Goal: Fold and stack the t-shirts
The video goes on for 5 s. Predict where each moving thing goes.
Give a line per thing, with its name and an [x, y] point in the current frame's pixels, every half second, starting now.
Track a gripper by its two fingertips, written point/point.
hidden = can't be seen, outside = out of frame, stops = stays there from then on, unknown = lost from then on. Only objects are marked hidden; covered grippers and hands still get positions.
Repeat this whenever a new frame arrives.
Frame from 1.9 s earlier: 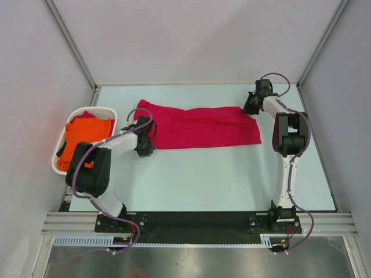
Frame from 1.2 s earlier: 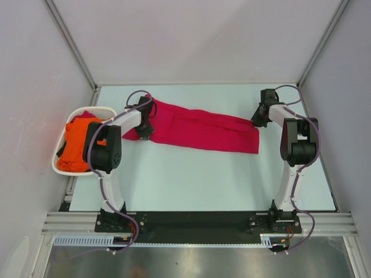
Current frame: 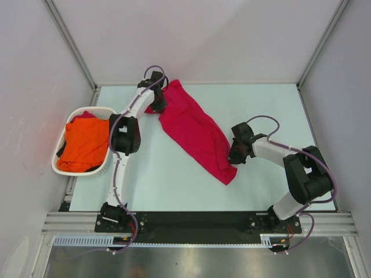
crimson t-shirt: [195, 130] [195, 132] [195, 133] [195, 133] [195, 133] [195, 133] [195, 137] [193, 144] [189, 153] stops
robot's left gripper: [162, 112]/[162, 112] [161, 117]/[161, 117] [137, 130]/[154, 125] [161, 137]/[178, 135] [180, 160]/[197, 159] [197, 170]/[212, 166] [221, 181]/[221, 181] [200, 192]/[200, 192] [169, 203]/[186, 196] [143, 179]/[163, 172] [148, 169]/[168, 164]
robot's right gripper: [229, 162]/[229, 162] [232, 164]/[232, 164] [242, 152]/[251, 156] [233, 149]/[241, 151] [231, 141]/[239, 142] [239, 141]/[247, 143] [242, 140]/[249, 143] [240, 140]/[247, 142] [237, 141]/[244, 143] [220, 126]/[226, 128] [201, 106]/[207, 108]

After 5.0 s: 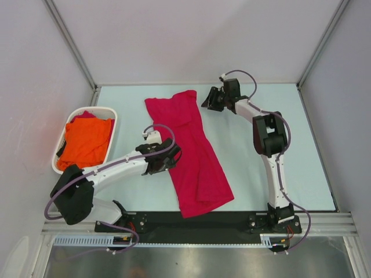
crimson t-shirt: [189, 153] [189, 153] [189, 153] [196, 148] [205, 138] stops
robot's left gripper: [148, 169]/[167, 164] [150, 171]/[170, 166] [141, 152]/[161, 145] [129, 147]/[150, 139] [141, 150]/[162, 145] [178, 161]/[196, 162] [179, 165]/[197, 167] [166, 174]/[185, 174] [167, 177]/[184, 177] [182, 174]/[182, 174] [180, 175]/[180, 175]
robot's right gripper: [202, 106]/[208, 108] [193, 103]/[198, 105] [191, 107]/[191, 107] [211, 102]/[211, 102] [229, 98]/[235, 101] [241, 101]/[249, 105] [237, 151]/[240, 153] [230, 176]/[233, 177] [221, 184]/[225, 186] [221, 185]/[221, 185] [226, 185]/[226, 185]

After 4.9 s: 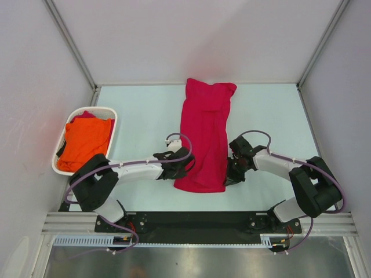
robot's left gripper: [180, 174]/[180, 174] [179, 176]/[179, 176] [179, 178]/[179, 178] [150, 187]/[170, 184] [172, 169]/[192, 170] [194, 170]/[213, 175] [205, 180]/[222, 187] [219, 183]/[219, 183] [218, 179]/[218, 179] [212, 190]/[212, 190] [194, 190]/[208, 191]
robot's right gripper: [225, 185]/[225, 185] [227, 184]/[227, 184] [228, 184]/[228, 184] [240, 175]/[256, 179] [238, 162]/[253, 167] [238, 161]/[253, 166] [244, 159]/[259, 164] stops

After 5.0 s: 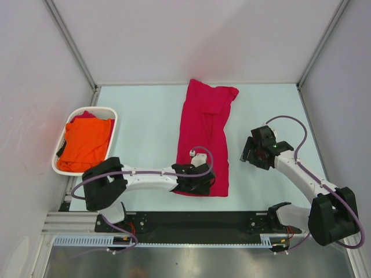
robot's left gripper: [194, 190]/[208, 191] [192, 142]/[208, 143] [207, 110]/[221, 111] [205, 122]/[213, 122] [209, 129]/[216, 128] [211, 130]/[211, 130] [200, 129]/[209, 128] [188, 121]/[198, 120] [173, 131]/[184, 131] [167, 133]/[179, 133] [165, 134]/[177, 133]
robot's right gripper: [243, 160]/[257, 165] [243, 160]/[257, 165] [245, 159]/[259, 164] [246, 158]/[260, 164] [246, 158]/[259, 163] [245, 158]/[259, 163] [244, 156]/[257, 162] [231, 113]/[246, 117] [215, 97]/[222, 99] [221, 91]/[230, 94] [222, 97]/[229, 100]

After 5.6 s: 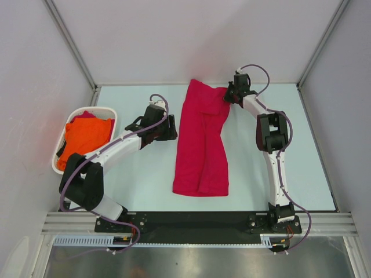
robot's left gripper: [165, 135]/[176, 135] [164, 139]/[175, 139] [162, 136]/[173, 135] [163, 133]/[175, 132] [186, 107]/[197, 107] [203, 97]/[213, 95] [190, 102]/[200, 99] [195, 106]/[204, 102] [203, 102]/[205, 101] [200, 106]/[200, 106] [192, 93]/[192, 93]
robot's right gripper: [223, 98]/[223, 98] [192, 84]/[192, 84] [167, 111]/[167, 111] [152, 129]/[160, 124] [215, 102]/[227, 102] [232, 96]/[244, 99] [235, 100]/[247, 103] [236, 101]/[248, 103] [236, 102]/[247, 104] [235, 103]/[246, 105] [234, 107]/[244, 109]

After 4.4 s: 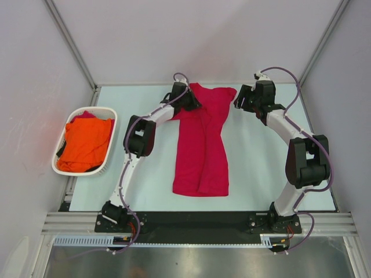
robot's left gripper: [201, 105]/[201, 105] [193, 93]/[193, 93] [185, 98]/[194, 95] [184, 89]/[195, 85] [182, 105]/[191, 101] [178, 109]/[187, 106] [177, 96]/[188, 94] [172, 105]/[185, 103] [136, 105]/[154, 100] [110, 114]/[128, 104] [106, 116]/[126, 106]
robot's right gripper: [235, 102]/[246, 105] [234, 106]/[245, 109] [233, 107]/[244, 110] [233, 108]/[243, 111] [232, 110]/[242, 113] [225, 114]/[234, 115] [216, 116]/[225, 117] [208, 115]/[217, 115] [169, 118]/[177, 112] [176, 122]/[183, 114] [167, 123]/[169, 121]

